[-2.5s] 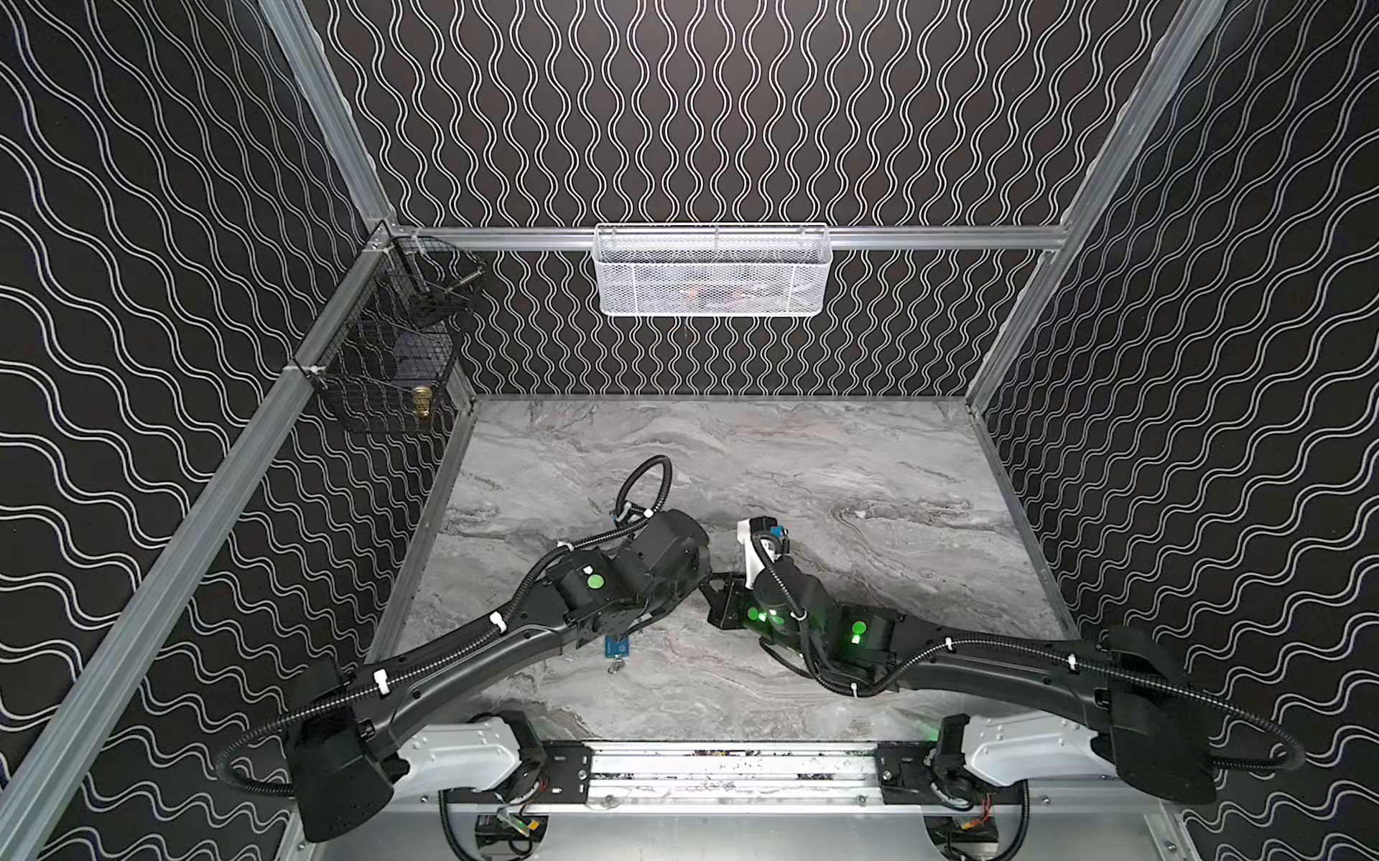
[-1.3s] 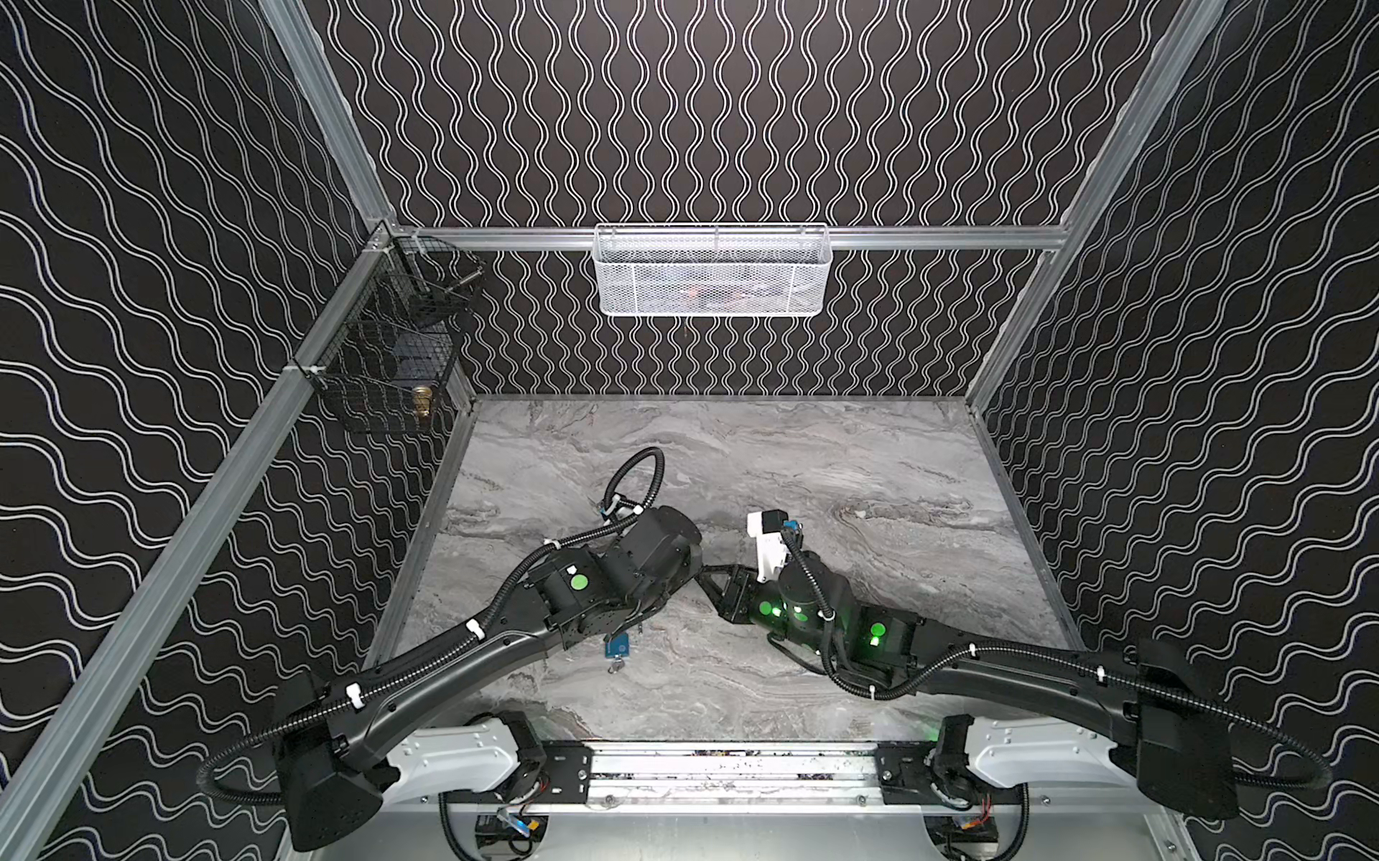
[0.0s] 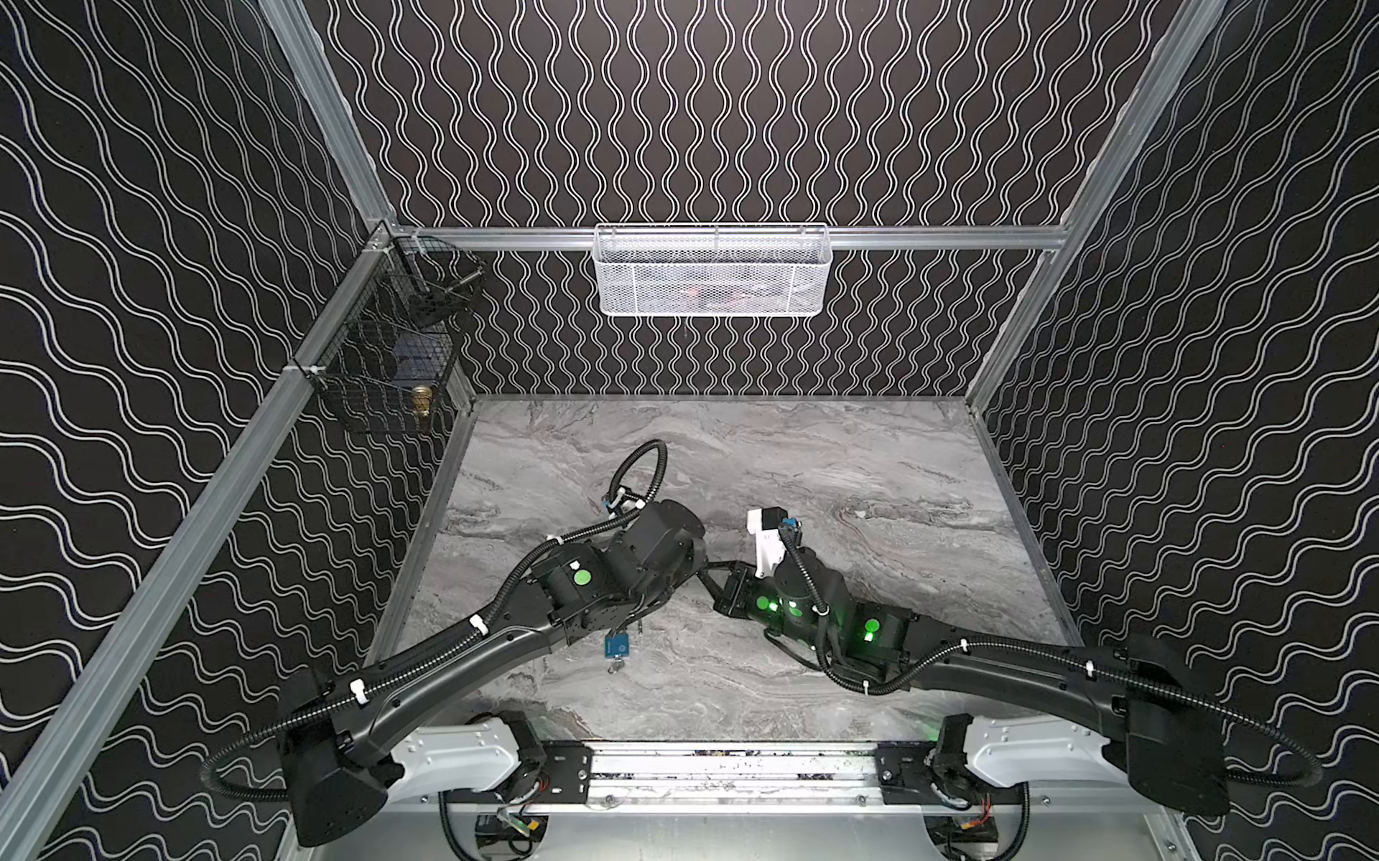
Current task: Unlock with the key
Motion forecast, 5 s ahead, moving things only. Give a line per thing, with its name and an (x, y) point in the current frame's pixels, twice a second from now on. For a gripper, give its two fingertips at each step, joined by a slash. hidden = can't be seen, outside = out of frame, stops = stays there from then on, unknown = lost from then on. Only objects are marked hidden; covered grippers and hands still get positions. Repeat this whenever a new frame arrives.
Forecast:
robot's left gripper: (684, 554)/(698, 542) (687, 551)/(700, 540) (682, 547)/(696, 535) (683, 547)/(696, 534) (685, 546)/(699, 534) (696, 539)/(709, 527) (702, 534)/(713, 521) (698, 526)/(711, 514) (669, 516)/(684, 506) (649, 527)/(667, 528) (660, 534)/(677, 541)
robot's right gripper: (699, 566)/(700, 566) (697, 559)/(701, 559) (700, 558)/(707, 559) (699, 552)/(704, 553) (696, 556)/(696, 556) (702, 548)/(702, 548) (706, 542)/(706, 542) (704, 533)/(706, 535) (722, 533)/(733, 535) (730, 509)/(758, 508) (689, 496)/(728, 486)

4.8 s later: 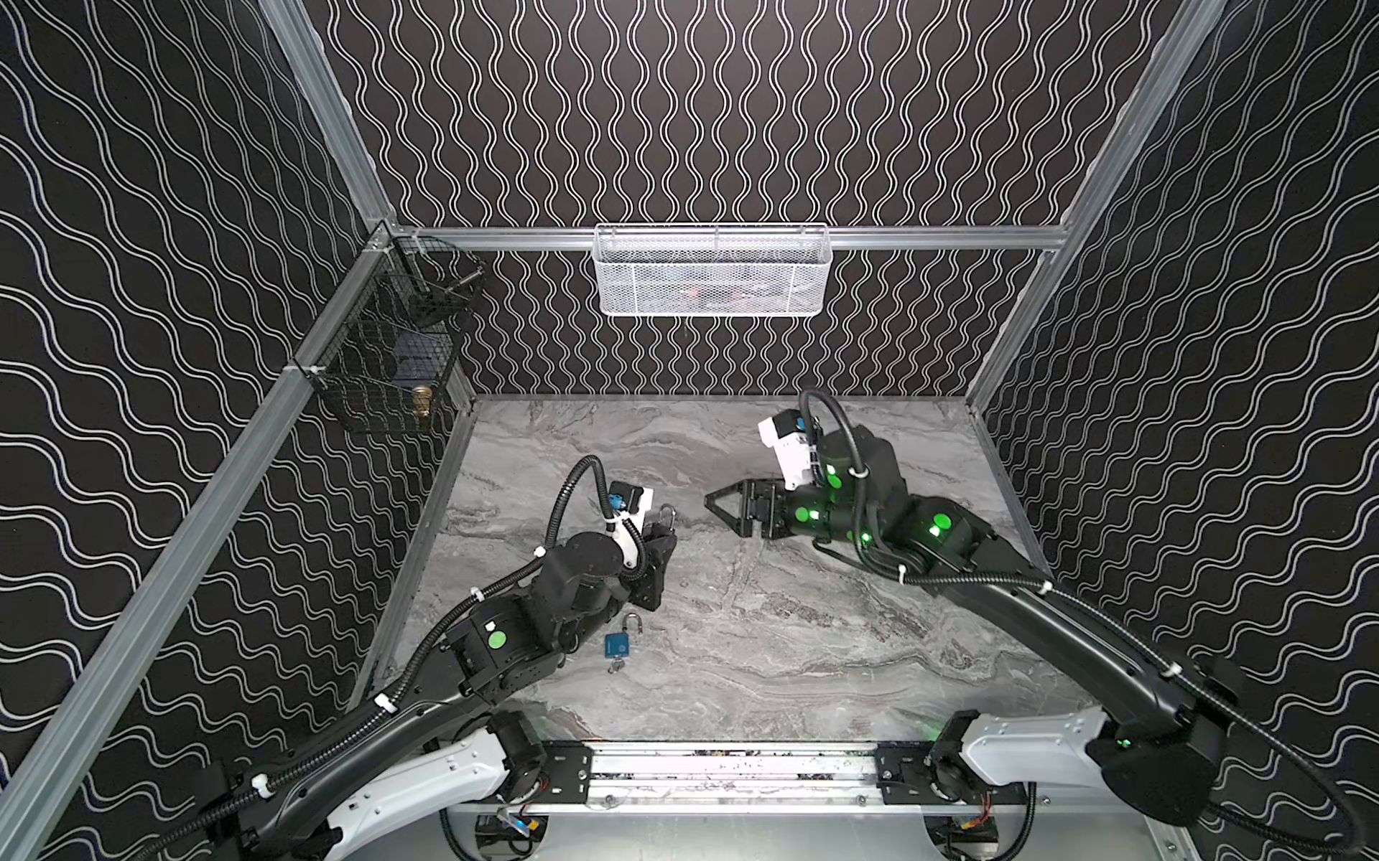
robot's left gripper: (654, 533)/(672, 539) (662, 536)/(679, 544) (659, 537)/(676, 546) (661, 539)/(678, 548) (661, 538)/(678, 547) (661, 541)/(678, 549) (662, 537)/(679, 545) (661, 556)/(679, 558) (675, 583)/(691, 583) (683, 584)/(698, 584) (682, 579)/(716, 578)
robot's right gripper: (708, 503)/(743, 497) (677, 499)/(716, 486) (670, 502)/(711, 487) (672, 503)/(713, 485) (676, 508)/(717, 489) (684, 516)/(724, 494) (700, 527)/(740, 505) (773, 548)/(819, 543) (795, 550)/(838, 559) (802, 545)/(844, 556) (807, 543)/(847, 556)

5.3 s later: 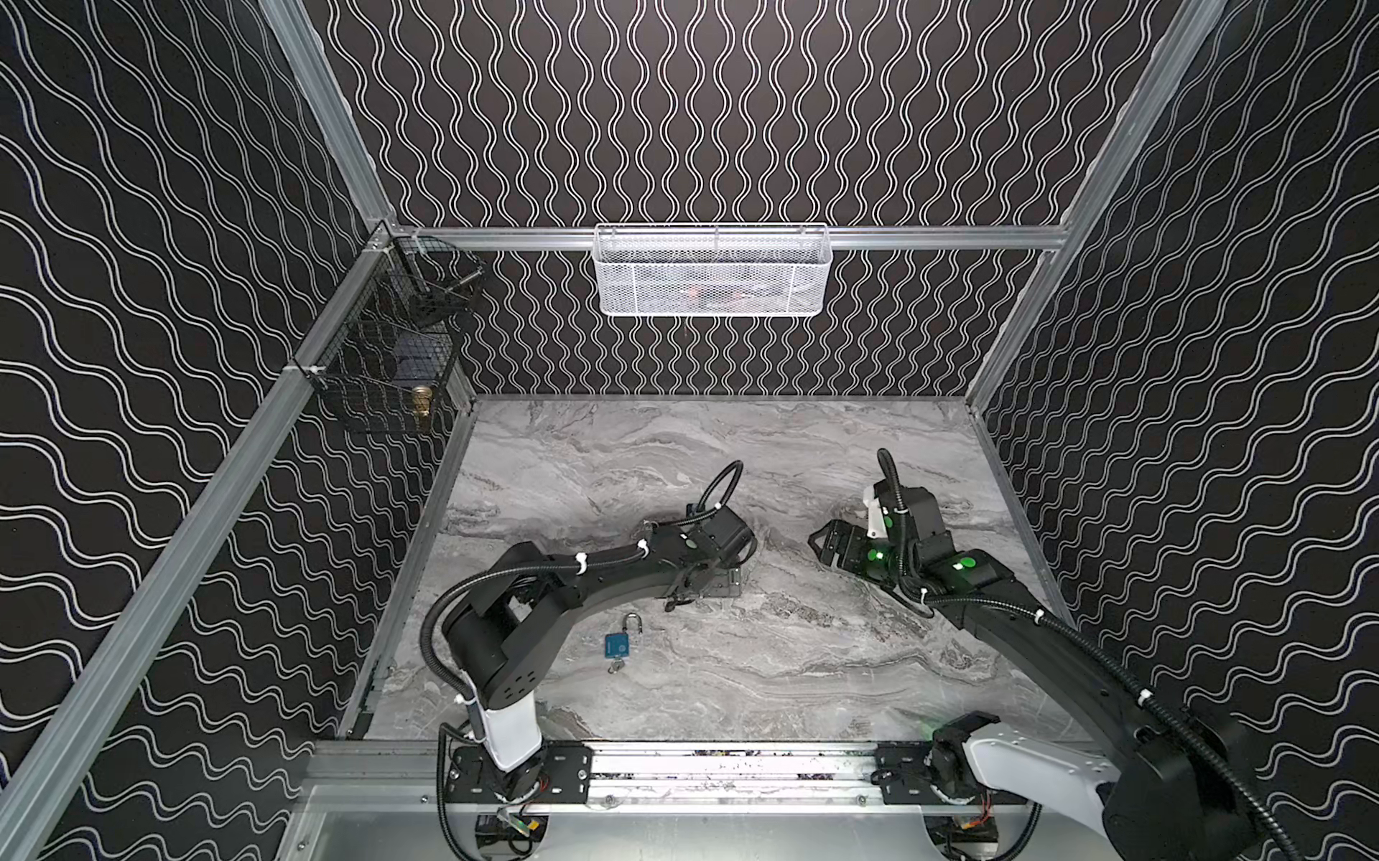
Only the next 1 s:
robot's left gripper: (674, 580)/(726, 578) (656, 555)/(710, 546) (508, 536)/(563, 516)
robot's right gripper: (810, 541)/(851, 554) (826, 521)/(867, 537) (919, 514)/(972, 540)

